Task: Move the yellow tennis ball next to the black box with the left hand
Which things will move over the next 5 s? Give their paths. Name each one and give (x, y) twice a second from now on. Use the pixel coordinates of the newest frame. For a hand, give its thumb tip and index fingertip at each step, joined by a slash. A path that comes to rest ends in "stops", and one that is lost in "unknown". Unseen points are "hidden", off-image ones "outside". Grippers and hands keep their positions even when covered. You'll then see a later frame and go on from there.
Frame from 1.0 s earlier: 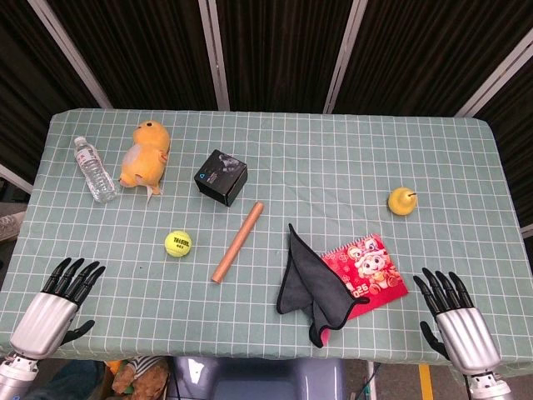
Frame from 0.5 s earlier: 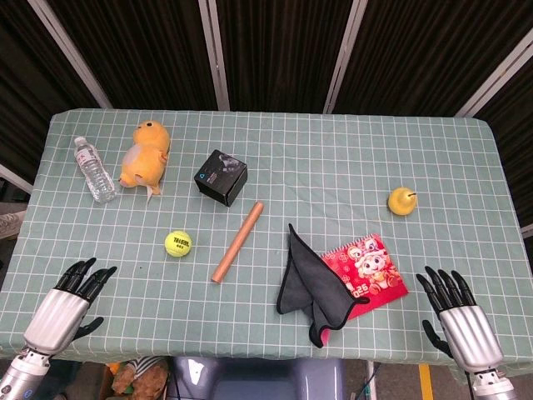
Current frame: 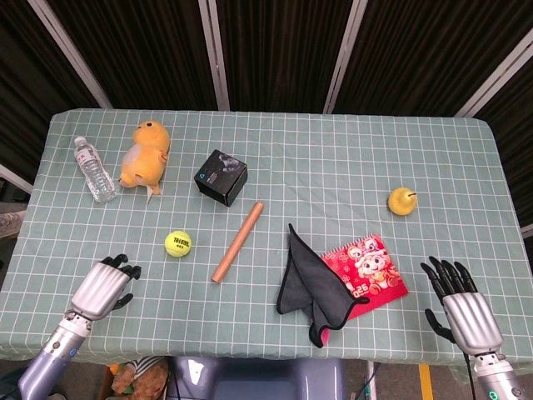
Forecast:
yellow tennis ball: (177, 243) (177, 243) (177, 243) (178, 242) (182, 233) (185, 229) (188, 221) (194, 213) (199, 206) (206, 198) hidden
left hand: (132, 295)/(137, 276) (148, 288)/(153, 272) (163, 276)/(167, 266) (170, 268)/(172, 262) (176, 261)/(179, 255) (177, 255)/(181, 251) (180, 248)/(184, 244) (186, 242)/(190, 236) (191, 234)/(196, 228) (197, 226)/(202, 219) (203, 221)/(210, 210)
right hand: (427, 310)/(421, 264) (431, 304)/(426, 258) (434, 300)/(430, 254) (436, 298)/(433, 252) (439, 295)/(437, 249) (441, 294)/(440, 248) (442, 292)/(441, 246) (443, 289)/(442, 243) (445, 288)/(445, 242) stops

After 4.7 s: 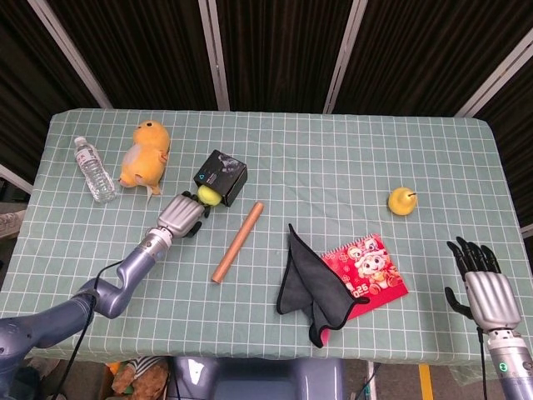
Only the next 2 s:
left hand: (201, 223)/(206, 216) (205, 220)/(213, 206) (205, 224)/(217, 203) (184, 247)/(200, 216) (148, 267)/(164, 216)

